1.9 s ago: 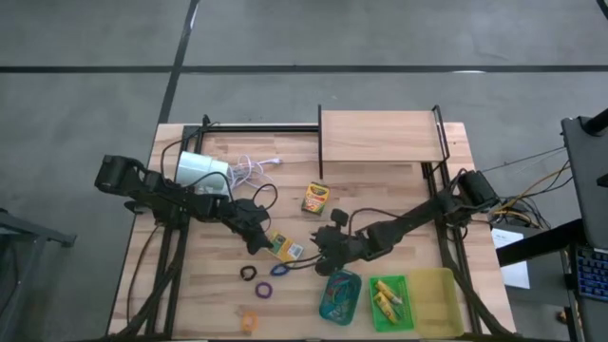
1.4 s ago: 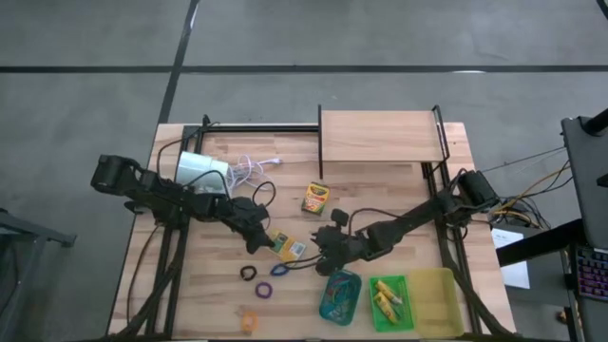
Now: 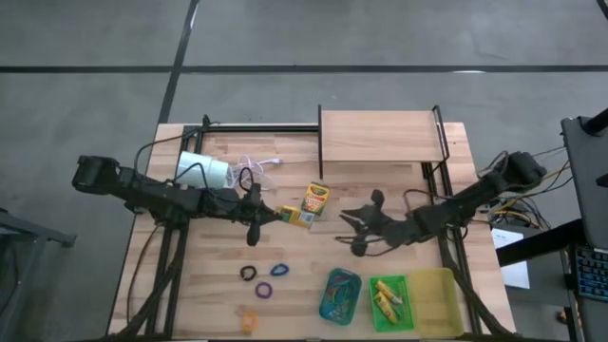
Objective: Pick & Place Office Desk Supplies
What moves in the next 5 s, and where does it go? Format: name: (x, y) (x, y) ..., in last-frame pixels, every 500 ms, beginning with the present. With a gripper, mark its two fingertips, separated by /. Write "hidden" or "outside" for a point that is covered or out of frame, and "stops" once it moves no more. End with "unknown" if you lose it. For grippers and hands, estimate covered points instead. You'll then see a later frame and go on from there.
yellow crayon box with barcode: (295, 217) (295, 217) (307, 226) (329, 247) (355, 269) (367, 278) (372, 272) (375, 242) (376, 224) (368, 221) (364, 222)
robot's left gripper: (282, 217)/(282, 217) (283, 217)/(283, 217) (285, 218)/(285, 219) (311, 247)/(310, 248) (341, 256)/(341, 257) (349, 268)/(349, 268) (355, 271)/(355, 271) (359, 231)/(359, 232) (358, 222)/(358, 223) (356, 217)/(358, 224) (350, 220)/(354, 227)
robot's right gripper: (341, 214)/(342, 212) (366, 203)/(367, 200) (383, 188)/(384, 185) stops

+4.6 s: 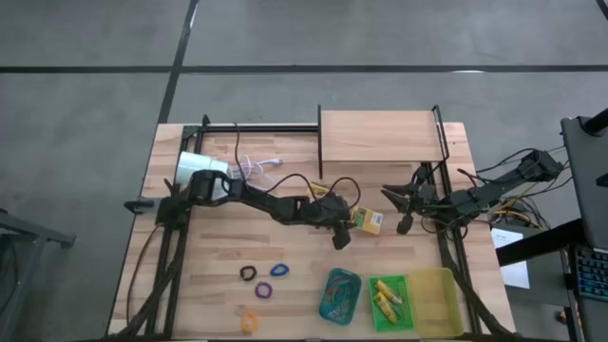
robot's left gripper: (354, 218)/(356, 225) (350, 220)/(354, 227) (349, 219)/(354, 229) (349, 219)/(354, 228) (349, 219)/(355, 229) (345, 220)/(351, 230) (346, 218)/(352, 229) (359, 207)/(362, 220) (342, 188)/(345, 201) (305, 178)/(307, 192) (281, 171)/(284, 185)

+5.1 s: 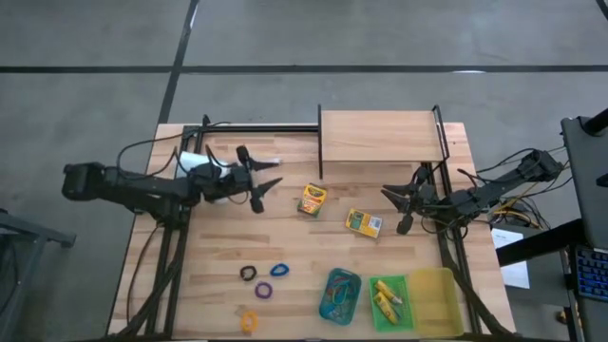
robot's left gripper: (279, 165)/(283, 178) (279, 160)/(280, 173) (280, 169)/(280, 182) (279, 172)/(280, 185) (278, 175)/(278, 187) stops
robot's right gripper: (381, 190)/(382, 187) (381, 190)/(382, 187) (381, 190)/(382, 187) (381, 190)/(382, 187) (381, 190)/(382, 187) (381, 190)/(382, 187) (382, 190)/(382, 187) (382, 190)/(382, 187) (378, 197)/(378, 193) (378, 197)/(379, 195) (359, 193)/(361, 191)

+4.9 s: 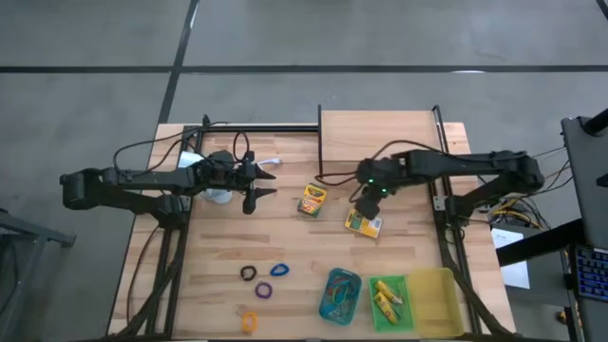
robot's right gripper: (362, 196)/(363, 193) (351, 206)/(358, 200) (344, 224)/(352, 216) (342, 231)/(351, 222) (338, 228)/(348, 220) (341, 228)/(350, 219) (345, 226)/(353, 217) (345, 224)/(353, 216) (347, 223)/(353, 217) (348, 222)/(352, 219) (351, 224)/(352, 223)

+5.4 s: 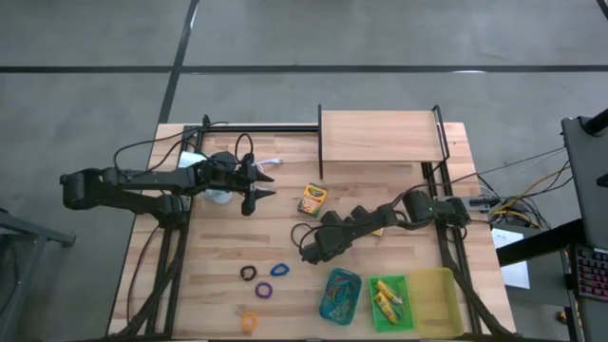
yellow crayon box with barcode: (367, 222) (361, 222) hidden hidden (386, 263) (392, 306) (389, 320) (389, 313) (389, 306) stops
robot's right gripper: (351, 224)/(351, 224) (347, 221)/(347, 221) (345, 219)/(345, 219) (364, 223)/(364, 223) (394, 266)/(394, 266) (402, 305)/(402, 305) (393, 320)/(393, 320) (390, 317)/(390, 317) (389, 313)/(390, 308) (389, 301)/(392, 291) (384, 297)/(387, 287)

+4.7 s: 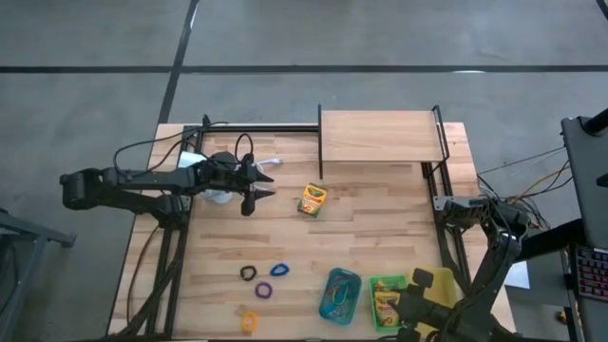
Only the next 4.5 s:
robot's right gripper: (388, 301)/(391, 291) (384, 286)/(388, 277) (371, 249)/(377, 241) (346, 221)/(349, 214) (321, 200)/(323, 194) (315, 201)/(317, 195) stops

